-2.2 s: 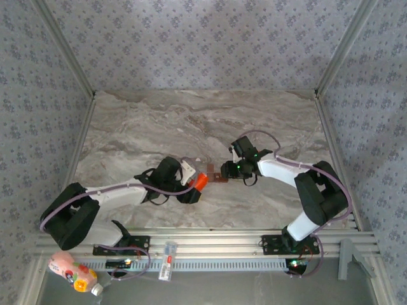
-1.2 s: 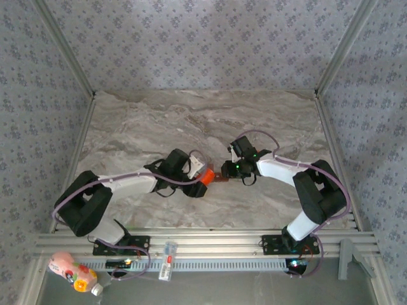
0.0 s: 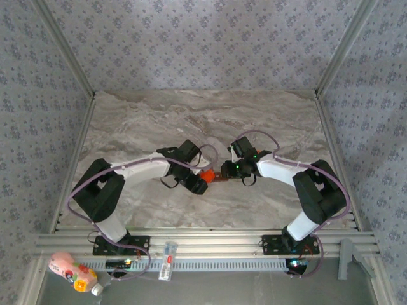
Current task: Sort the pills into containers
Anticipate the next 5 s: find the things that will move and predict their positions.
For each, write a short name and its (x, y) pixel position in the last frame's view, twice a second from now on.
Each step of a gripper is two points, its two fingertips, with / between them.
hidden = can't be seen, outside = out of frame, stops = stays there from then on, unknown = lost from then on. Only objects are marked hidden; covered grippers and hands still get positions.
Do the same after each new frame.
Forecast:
orange pill bottle: (203, 179) (203, 180) (202, 180) (202, 181) (201, 181) (200, 181) (200, 180) (201, 181) (201, 181) (201, 180) (206, 163)
robot's left gripper: (196, 185)/(204, 191) (194, 187)/(202, 193) (194, 185)/(202, 191) (193, 185)/(201, 192) (193, 185)/(200, 192) (192, 183)/(200, 190) (193, 182)/(200, 190) (193, 183)/(200, 191) (193, 183)/(200, 190) (195, 180)/(202, 188) (201, 165)/(208, 173)

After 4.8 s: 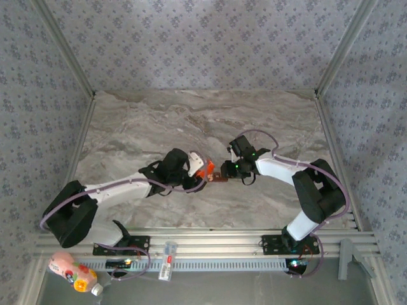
orange pill bottle: (203, 172) (206, 150) (205, 130) (205, 122) (207, 123) (207, 123) (207, 123) (205, 126) (202, 132) (205, 141) (208, 145)
orange bottle cap: hidden hidden (256, 156) (256, 156) (256, 156) (256, 156) (256, 155) (251, 143) (242, 127) (232, 125) (225, 126)
robot's left gripper: (198, 173)/(205, 181) (203, 151)/(211, 160) (205, 129)/(214, 138) (207, 120)/(216, 130) (208, 120)/(217, 131) (208, 120)/(218, 131) (209, 121)/(218, 131) (208, 130)/(216, 140) (206, 133)/(213, 142) (207, 142)/(213, 151) (210, 146)/(214, 155)
robot's right gripper: (224, 174)/(231, 174) (223, 166)/(233, 167) (242, 144)/(259, 147) (250, 151)/(267, 153) (250, 155)/(265, 156) (251, 154)/(263, 155) (252, 154)/(261, 155) (247, 140)/(257, 141) (237, 123)/(247, 124) (228, 122)/(237, 122) (220, 123)/(228, 123)

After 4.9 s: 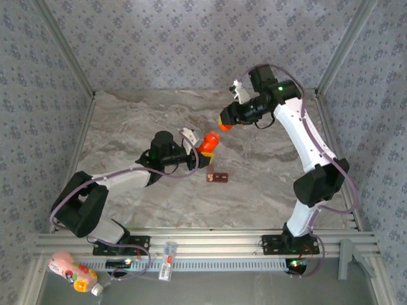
orange pill bottle: (207, 145) (209, 144) (211, 143) (211, 143) (212, 144) (212, 145) (212, 145) (212, 143) (212, 140) (212, 135) (211, 129)
orange bottle cap: (225, 125) (224, 128) (224, 130) (224, 133) (223, 136) (222, 138) (220, 137) (220, 134) (220, 129) (219, 124) (217, 117)
robot's left gripper: (209, 146)/(214, 155) (212, 144)/(216, 153) (213, 143)/(217, 153) (213, 143)/(217, 152) (214, 145)/(218, 155) (214, 147)/(217, 156) (212, 147)/(215, 156) (211, 144)/(216, 153) (215, 137)/(219, 147) (214, 131)/(219, 141) (213, 129)/(218, 138)
robot's right gripper: (221, 123)/(229, 123) (221, 127)/(228, 126) (220, 128)/(227, 127) (220, 132)/(226, 132) (219, 135)/(225, 135) (218, 137)/(224, 137) (216, 137)/(222, 137) (214, 133)/(222, 134) (210, 133)/(220, 135) (211, 131)/(223, 132) (225, 120)/(236, 122)

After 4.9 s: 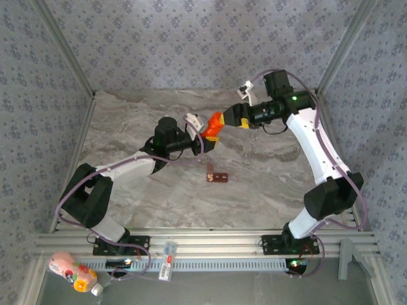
orange pill bottle: (211, 130) (210, 124) (209, 119) (209, 118) (210, 117) (210, 117) (210, 117) (213, 117) stops
orange bottle cap: (218, 118) (215, 113) (213, 108) (214, 106) (214, 106) (214, 105) (214, 105) (217, 105) stops
robot's left gripper: (213, 129)/(219, 138) (212, 126)/(218, 133) (215, 123)/(219, 130) (217, 122)/(221, 129) (217, 122)/(221, 129) (217, 122)/(221, 128) (217, 122)/(221, 128) (217, 119)/(222, 126) (223, 122)/(226, 129) stops
robot's right gripper: (221, 122)/(233, 124) (233, 111)/(241, 114) (221, 104)/(232, 102) (211, 110)/(222, 106) (213, 110)/(221, 106) (212, 109)/(220, 107) (210, 109)/(220, 107) (219, 113)/(236, 109) (229, 103)/(240, 98) (217, 107)/(225, 102) (218, 106)/(223, 103)

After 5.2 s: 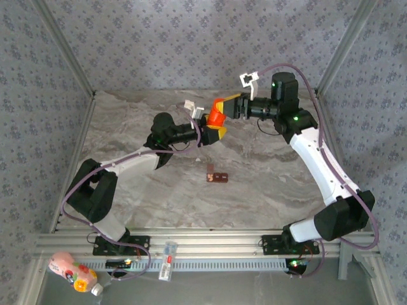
robot's right gripper: (218, 105)/(223, 103) (213, 103)/(222, 103) (210, 107)/(226, 107) (228, 106)/(242, 101) (218, 110)/(231, 105) (217, 110)/(228, 106) (218, 108)/(225, 106) (216, 107)/(225, 108) (225, 102)/(240, 103) (222, 106)/(232, 102) (219, 108)/(226, 104)

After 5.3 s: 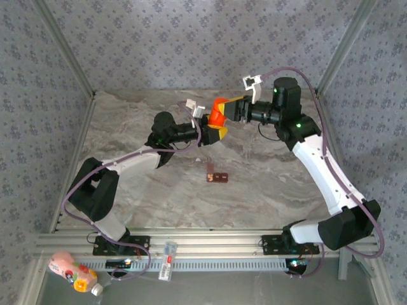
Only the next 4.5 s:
robot's left gripper: (225, 123)/(227, 129) (222, 121)/(226, 128) (221, 119)/(226, 125) (221, 116)/(226, 123) (221, 114)/(227, 121) (224, 115)/(228, 123) stops
robot's right gripper: (220, 106)/(226, 104) (217, 106)/(225, 106) (217, 104)/(225, 105) (215, 109)/(227, 109) (241, 97)/(254, 96) (229, 97)/(241, 93) (219, 102)/(230, 97) (221, 102)/(227, 99) stops

